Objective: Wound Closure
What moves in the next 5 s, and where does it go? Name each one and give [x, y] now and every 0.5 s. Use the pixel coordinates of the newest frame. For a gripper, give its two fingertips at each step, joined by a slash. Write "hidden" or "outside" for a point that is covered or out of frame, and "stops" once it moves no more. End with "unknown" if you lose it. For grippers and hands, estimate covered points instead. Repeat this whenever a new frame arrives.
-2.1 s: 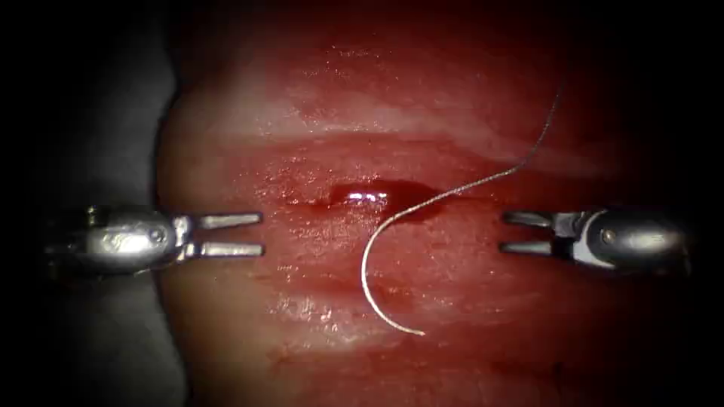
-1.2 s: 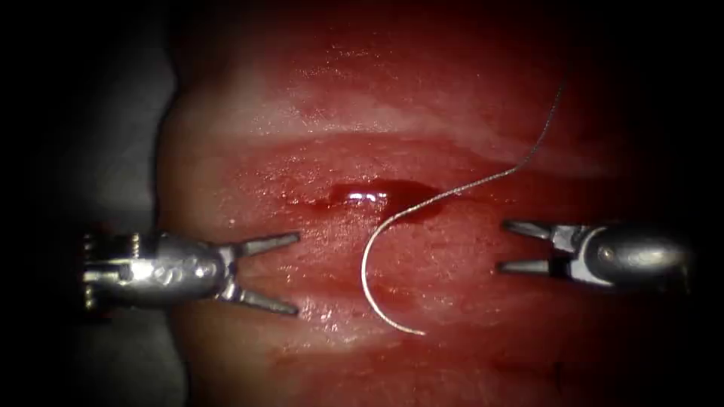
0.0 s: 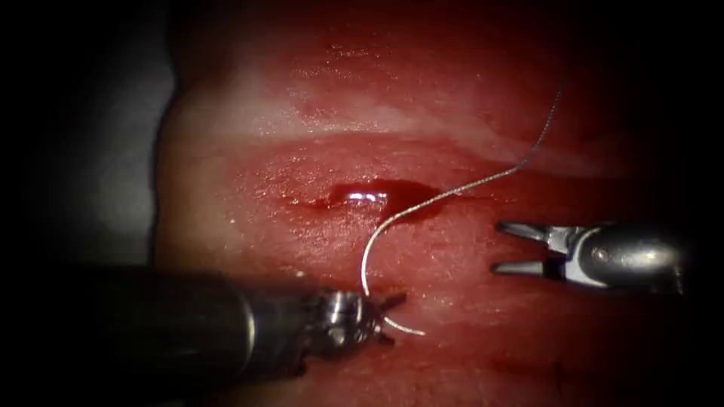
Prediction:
curved suture needle: [376, 285] [376, 285] [369, 270] [357, 245] [345, 228] [361, 228] [383, 245] [389, 253] [395, 261] [402, 264] [406, 244]
thin suture thread: [500, 173] [500, 174] [482, 151] [452, 112] [420, 77] [419, 66] [456, 73] [465, 77] [478, 86] [496, 100] [522, 111]
left gripper: [405, 297]/[394, 343] [407, 303]/[396, 340] [405, 301]/[397, 330] [402, 295]/[396, 314] [393, 291]/[387, 308] [398, 299]/[391, 317] [414, 321]/[405, 340] [419, 328]/[409, 348] [407, 304]/[378, 370] [378, 265]/[334, 388] [338, 237]/[339, 343]
right gripper: [496, 226]/[491, 268] [496, 226]/[491, 268] [491, 228]/[488, 266] [485, 230]/[482, 263] [471, 213]/[471, 243] [434, 156]/[437, 206] [394, 147]/[391, 212] [367, 168]/[364, 218] [362, 184]/[362, 217] [369, 188]/[369, 210] [379, 166]/[378, 188]

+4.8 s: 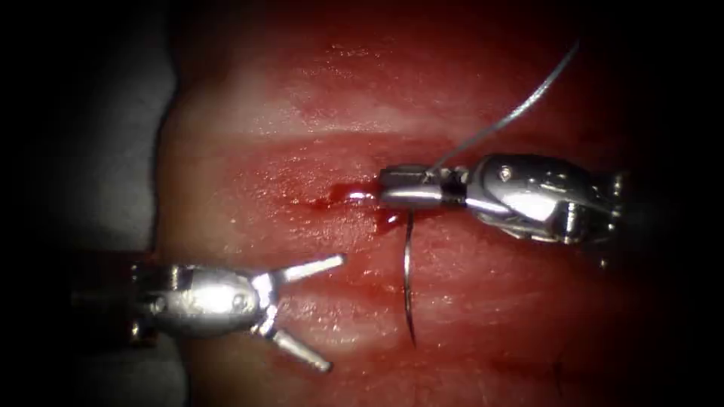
curved suture needle: [411, 253] [399, 231] [374, 203] [362, 171] [354, 153] [348, 149] [344, 152] [353, 149] [356, 146] [349, 145] [342, 145]
thin suture thread: [517, 113] [529, 109] [520, 133] [486, 121] [461, 129] [448, 156] [443, 192] [454, 229] [458, 250] [449, 246] [440, 243]
left gripper: [343, 259]/[330, 369] [331, 203]/[353, 304] [291, 200]/[309, 278] [306, 207]/[321, 256] [334, 225]/[345, 257] [356, 242]/[365, 268] [357, 245]/[366, 271] [355, 247]/[363, 273] stops
right gripper: [380, 176]/[380, 198] [377, 151]/[374, 173] [355, 125]/[352, 148] [339, 90]/[335, 112] [326, 73]/[322, 94] [317, 75]/[314, 96] [312, 89]/[310, 107] [321, 104]/[320, 122] [325, 117]/[324, 133] [316, 123]/[315, 136] [308, 129]/[307, 140]

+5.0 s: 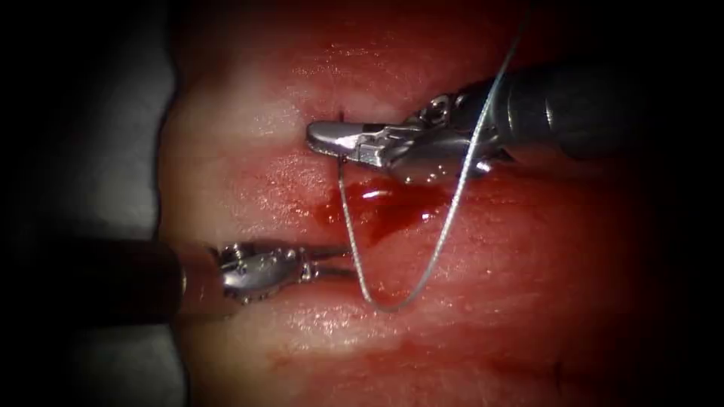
curved suture needle: [342, 145] [337, 190] [346, 179] [354, 169] [358, 144] [350, 133] [342, 127] [337, 124] [332, 120] [329, 128] [330, 165]
thin suture thread: [440, 243] [437, 271] [451, 268] [464, 264] [491, 232] [489, 173] [447, 119] [402, 69] [364, 36] [343, 35] [326, 52]
right gripper: [308, 129]/[307, 140] [307, 187]/[305, 197] [315, 170]/[314, 182] [324, 153]/[323, 167] [328, 121]/[326, 138] [328, 98]/[326, 115] [316, 77]/[315, 94] [308, 81]/[306, 98] [301, 82]/[299, 97] [298, 86]/[295, 100] [293, 115]/[291, 130]

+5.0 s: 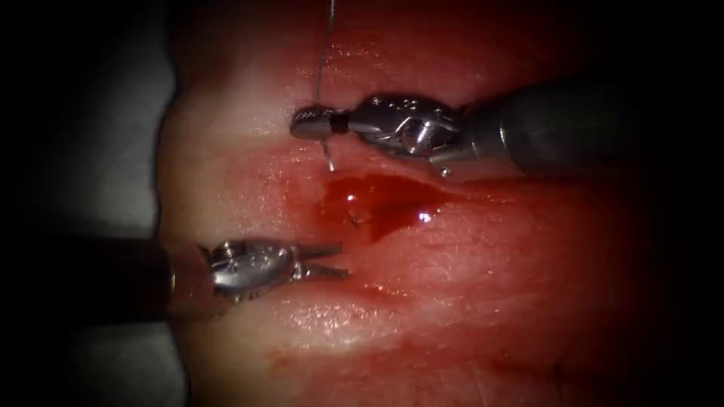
curved suture needle: [330, 165] [342, 216] [345, 198] [345, 198] [347, 197] [347, 210] [347, 250] [348, 248] [350, 204] [355, 142] [359, 144]
thin suture thread: [326, 52] [339, 74] [336, 66] [336, 66] [356, 67] [351, 72] [329, 84] [319, 88] [322, 106] [342, 101] [349, 101]
left gripper: [342, 249]/[348, 274] [338, 251]/[345, 276] [342, 234]/[348, 304] [360, 211]/[367, 290] [381, 234]/[383, 251] [377, 243]/[380, 260] [382, 277]/[385, 293] [380, 278]/[381, 294] [384, 245]/[387, 264] [390, 195]/[395, 217] [392, 203]/[395, 223]
right gripper: [293, 115]/[291, 130] [302, 166]/[299, 180] [371, 115]/[364, 162] [436, 86]/[427, 132] [432, 79]/[422, 124] [430, 79]/[419, 123] [429, 81]/[418, 125] [426, 87]/[417, 127] [419, 100]/[415, 128] [416, 105]/[412, 130] [413, 118]/[416, 157]

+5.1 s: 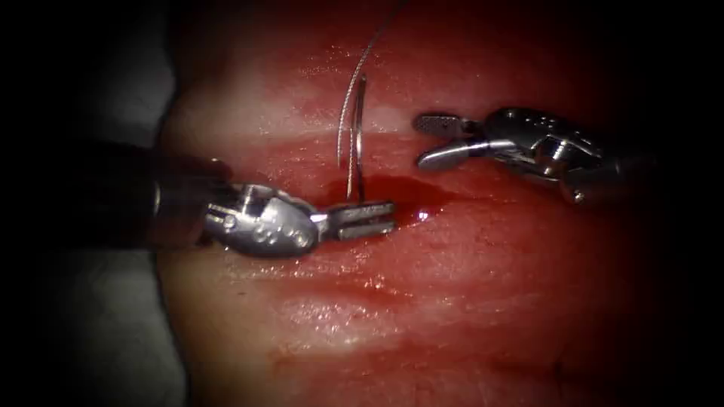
curved suture needle: [360, 147] [380, 159] [390, 166] [397, 168] [404, 168] [411, 168] [413, 161] [393, 174] [388, 179] stops
thin suture thread: [350, 102] [355, 109] [360, 111] [362, 110] [364, 109] [366, 109] [370, 105] [359, 107] [358, 110] [358, 109] [358, 104]
left gripper: [393, 208]/[395, 227] [414, 221]/[415, 239] [422, 227]/[422, 244] [413, 210]/[418, 257] [401, 188]/[411, 273] [389, 166]/[404, 288] [388, 230]/[389, 242] [355, 228]/[356, 239] [356, 215]/[357, 222] [363, 217]/[364, 223] [359, 205]/[360, 211]
right gripper: [413, 121]/[417, 164] [402, 134]/[410, 171] [384, 139]/[391, 171] [381, 139]/[387, 163] [383, 137]/[386, 154] [385, 135]/[386, 145] [388, 118]/[389, 128] [366, 125]/[368, 138] [362, 128]/[363, 141] stops

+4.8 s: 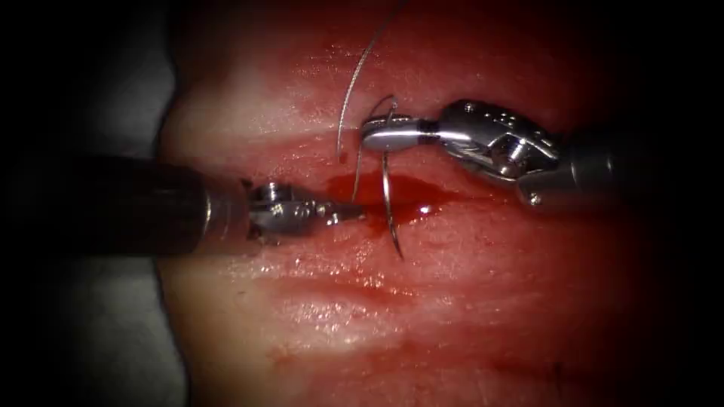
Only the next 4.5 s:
curved suture needle: [387, 179] [382, 182] [369, 186] [347, 175] [338, 166] [340, 169] [346, 179] [347, 182] [345, 190] [343, 198]
thin suture thread: [358, 106] [358, 99] [361, 109] [351, 105] [348, 107] [351, 115] [358, 121] [358, 124] stops
left gripper: [364, 209]/[365, 215] [351, 198]/[351, 205] [347, 209]/[345, 218] [345, 220]/[344, 228] [343, 225]/[342, 233] [332, 230]/[331, 238] [322, 237]/[321, 245] [320, 239]/[319, 247] [319, 242]/[318, 250] [335, 256]/[335, 264]
right gripper: [362, 125]/[363, 139] [358, 129]/[359, 142] [343, 132]/[344, 145] [325, 119]/[323, 134] [319, 113]/[316, 129] [323, 120]/[322, 137] [331, 128]/[331, 145] [328, 135]/[329, 151] [318, 158]/[320, 173] [313, 175]/[316, 189]

